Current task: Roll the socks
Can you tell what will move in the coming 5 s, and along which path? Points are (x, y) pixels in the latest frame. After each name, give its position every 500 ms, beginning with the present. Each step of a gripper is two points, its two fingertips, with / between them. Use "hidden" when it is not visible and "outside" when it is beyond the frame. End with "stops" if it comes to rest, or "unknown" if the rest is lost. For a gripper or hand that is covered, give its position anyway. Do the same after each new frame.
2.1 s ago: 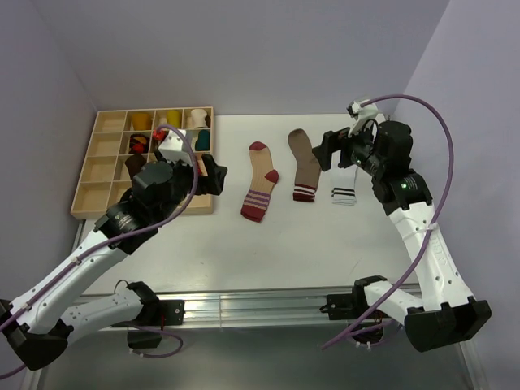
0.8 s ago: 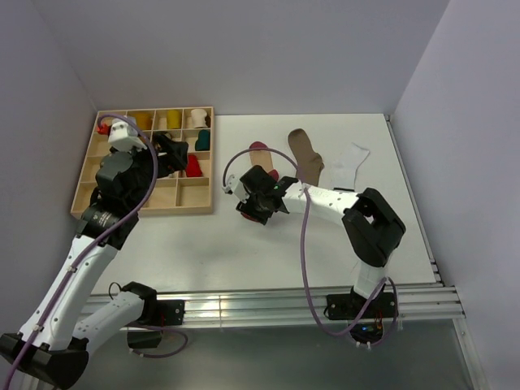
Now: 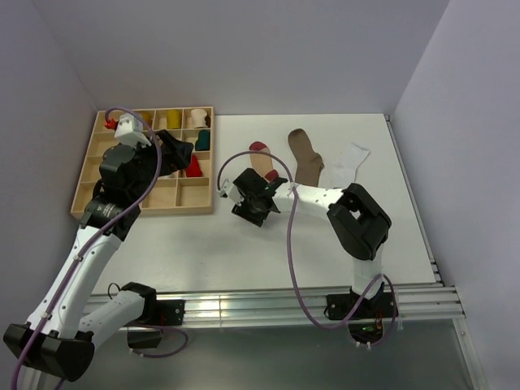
tan sock with red toe and cuff: (260, 182) (261, 184) (266, 193) (269, 203) (271, 201) (272, 200) (272, 201) (273, 202) stops
robot's left gripper: (165, 150)/(190, 144) (174, 153)/(198, 147) (211, 171)/(231, 169) (245, 198)/(262, 205) (254, 218)/(269, 225) (259, 218)/(271, 222) (266, 218)/(267, 218) (265, 222)/(266, 222) (267, 226)/(268, 226) stops
robot's right gripper: (254, 221)/(260, 210) (256, 221)/(257, 217) (275, 225)/(275, 224) (278, 231)/(279, 231) (280, 230)/(281, 230) (280, 228)/(281, 227) (281, 217)/(289, 214) (301, 199)/(308, 191) (283, 233)/(285, 218) (278, 240)/(279, 226) (278, 234)/(279, 231)

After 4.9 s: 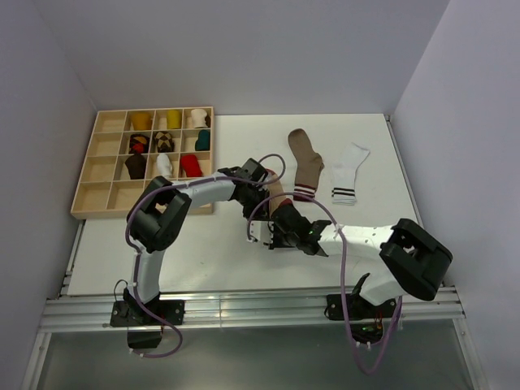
tan sock with red toe and cuff: (276, 203) (274, 205) (274, 203) (274, 201) (275, 200) (276, 202) (278, 204) (279, 214) stops
robot's left gripper: (267, 227)/(270, 227) (266, 229)/(276, 227) (254, 219)/(266, 218) (264, 206)/(277, 212) (272, 213)/(283, 219) (280, 216)/(281, 217) (279, 221)/(279, 221) (280, 236)/(280, 236) (278, 235)/(278, 235) (277, 236)/(278, 234) (255, 225)/(264, 221)
robot's right gripper: (278, 235)/(279, 231) (284, 228)/(284, 225) (280, 223)/(281, 221) (283, 222)/(284, 222) (285, 222)/(286, 222) (287, 222)/(289, 222) (296, 214)/(303, 208) (293, 235)/(297, 219) (287, 248)/(287, 231) (284, 241)/(284, 238) (285, 236)/(285, 234)

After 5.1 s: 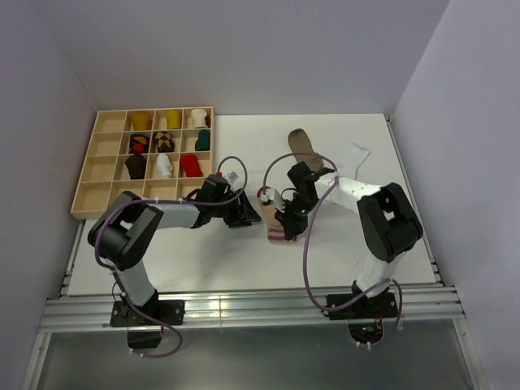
robot's left gripper: (251, 223)/(260, 219) (250, 222)/(261, 225) (269, 217)/(278, 224) (272, 227)/(280, 233) (276, 229)/(280, 232) (279, 227)/(281, 228) (273, 233)/(274, 233) (270, 234)/(271, 233) (270, 234)/(271, 233) (268, 233)/(270, 232) (256, 222)/(266, 219)
robot's right gripper: (286, 238)/(286, 236) (281, 239)/(281, 238) (282, 237)/(282, 236) (282, 236)/(282, 235) (282, 233)/(284, 233) (282, 218)/(286, 214) (295, 214)/(299, 207) (283, 246)/(284, 228) (276, 248)/(275, 228) (272, 236)/(272, 233) (283, 240)/(283, 237)

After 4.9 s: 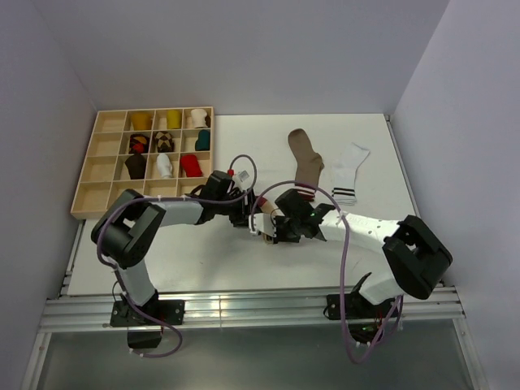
tan sock with red toe and cuff: (273, 222) (282, 233) (277, 232) (278, 232) (278, 231) (279, 231) (282, 231) (283, 233) (282, 233) (278, 230) (279, 228)
robot's left gripper: (258, 224)/(267, 221) (243, 225)/(247, 225) (248, 242)/(259, 247) (269, 234)/(283, 245) (271, 237)/(281, 246) (280, 240)/(280, 240) (281, 241)/(281, 241) (280, 242)/(280, 242) (279, 241)/(279, 241) (273, 238)/(274, 237) (253, 223)/(259, 222)
robot's right gripper: (280, 238)/(280, 235) (286, 248)/(286, 246) (281, 244)/(282, 243) (281, 244)/(281, 243) (281, 244)/(281, 243) (282, 238)/(284, 235) (295, 210)/(299, 201) (295, 245)/(296, 225) (287, 250)/(286, 229) (282, 242)/(281, 236) (286, 237)/(285, 232)

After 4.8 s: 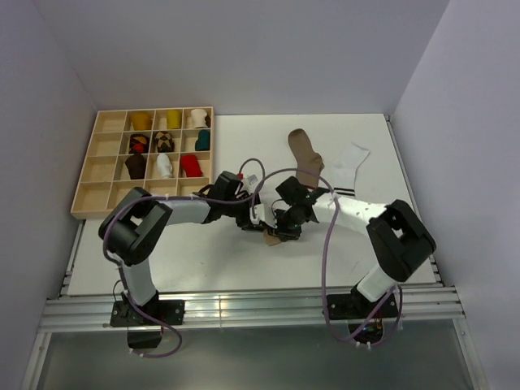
robot's left gripper: (266, 229)/(272, 227) (245, 223)/(253, 223) (267, 226)/(276, 234) (276, 234)/(282, 238) (278, 231)/(278, 231) (278, 229)/(278, 229) (280, 229)/(280, 229) (279, 229)/(279, 229) (279, 229)/(279, 229) (277, 228)/(277, 228) (257, 226)/(262, 225)
robot's right gripper: (282, 239)/(281, 233) (286, 238)/(286, 234) (287, 242)/(287, 240) (287, 242)/(287, 239) (291, 227)/(293, 220) (301, 230)/(305, 214) (292, 246)/(294, 223) (291, 237)/(293, 215) (291, 237)/(291, 216) (286, 228)/(286, 224) (283, 234)/(282, 228)

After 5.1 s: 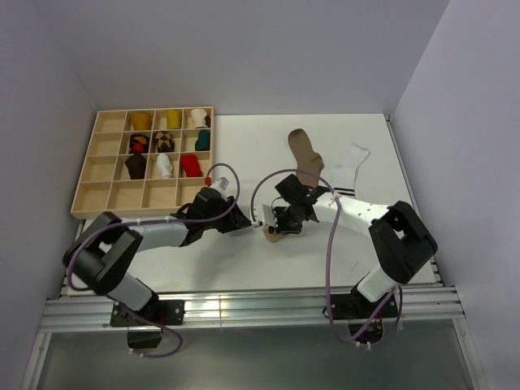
tan sock with red toe and cuff: (278, 230) (277, 229) (277, 231) hidden hidden hidden hidden hidden hidden (279, 218) hidden
robot's left gripper: (245, 225)/(250, 223) (242, 225)/(251, 226) (263, 226)/(274, 234) (269, 225)/(279, 235) (274, 229)/(283, 241) (274, 232)/(283, 245) (278, 233)/(287, 245) (283, 237)/(287, 243) (287, 229)/(291, 235) (277, 224)/(282, 229) (226, 184)/(234, 186)
robot's right gripper: (283, 233)/(282, 227) (282, 232)/(281, 226) (282, 231)/(282, 227) (283, 235)/(283, 231) (286, 239)/(286, 235) (287, 239)/(287, 236) (293, 239)/(293, 236) (295, 239)/(296, 235) (298, 218)/(301, 209) (319, 197)/(325, 190) (327, 190)/(335, 182)

